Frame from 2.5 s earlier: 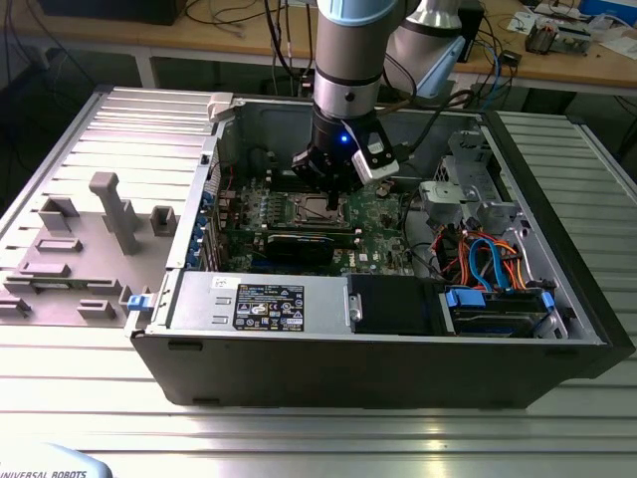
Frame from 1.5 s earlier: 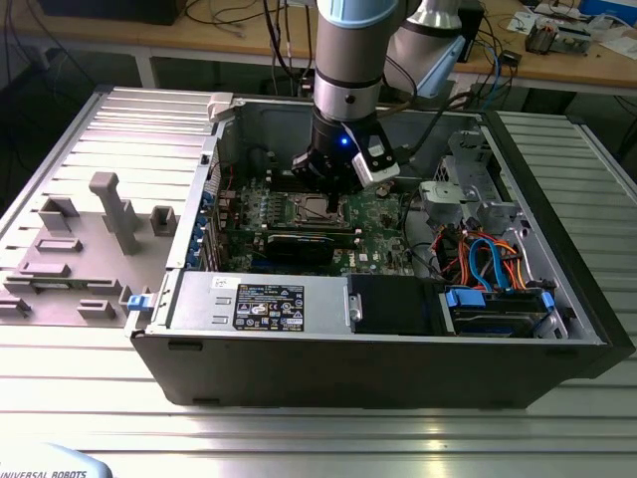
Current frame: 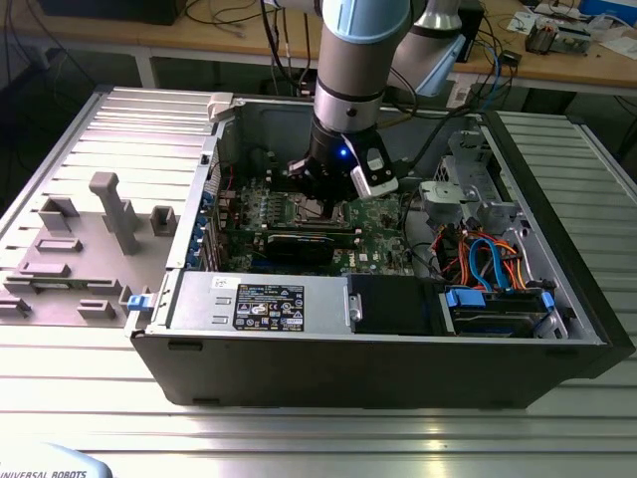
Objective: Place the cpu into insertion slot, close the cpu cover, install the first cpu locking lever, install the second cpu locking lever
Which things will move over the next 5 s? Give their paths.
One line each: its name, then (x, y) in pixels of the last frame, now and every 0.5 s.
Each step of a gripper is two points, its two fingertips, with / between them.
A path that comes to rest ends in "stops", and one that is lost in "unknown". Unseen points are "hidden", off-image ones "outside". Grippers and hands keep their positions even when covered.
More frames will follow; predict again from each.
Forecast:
gripper: (327, 215)/(327, 215) (327, 215)/(327, 215) (327, 216)/(327, 216) (327, 216)/(327, 216) (327, 216)/(327, 216) (327, 216)/(327, 216) (327, 216)/(327, 216) (327, 216)/(327, 216) (327, 216)/(326, 216) (319, 215)/(319, 215) (311, 215)/(311, 215)

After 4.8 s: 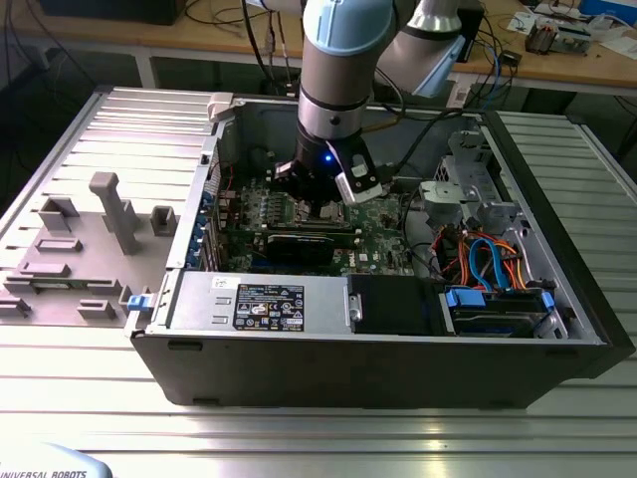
gripper: (315, 215)/(314, 215) (308, 216)/(308, 216) (306, 219)/(306, 219) (302, 221)/(301, 221) (301, 221)/(300, 221) (301, 221)/(300, 221) (301, 222)/(300, 222) (300, 225)/(300, 225) (299, 225)/(298, 225) stops

